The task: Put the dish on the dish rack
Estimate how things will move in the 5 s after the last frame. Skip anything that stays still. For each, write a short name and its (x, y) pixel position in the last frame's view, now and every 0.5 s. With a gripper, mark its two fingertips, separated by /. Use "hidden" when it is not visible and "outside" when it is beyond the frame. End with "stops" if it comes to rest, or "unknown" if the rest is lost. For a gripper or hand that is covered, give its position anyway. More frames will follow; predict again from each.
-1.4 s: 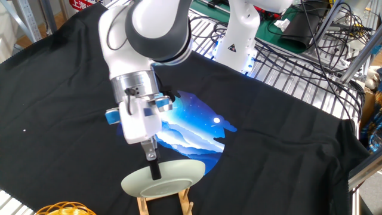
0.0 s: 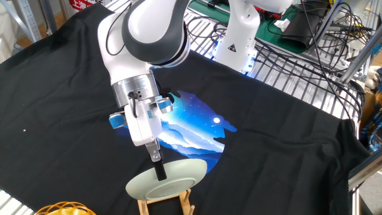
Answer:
gripper: (165, 179)/(164, 179) (165, 179)/(165, 179) (165, 179)/(165, 180) (165, 179)/(165, 180) (165, 179)/(165, 180) (165, 179)/(165, 180) (165, 179)/(165, 180) (166, 174)/(165, 185) (164, 167)/(166, 182) (160, 158)/(168, 179) (159, 149)/(172, 174)

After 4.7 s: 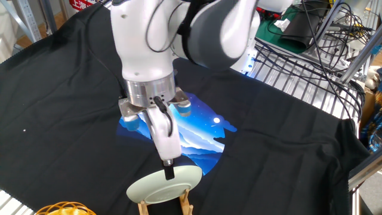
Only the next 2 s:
gripper: (159, 153)/(170, 176) (160, 143)/(176, 168) (161, 141)/(178, 166) stops

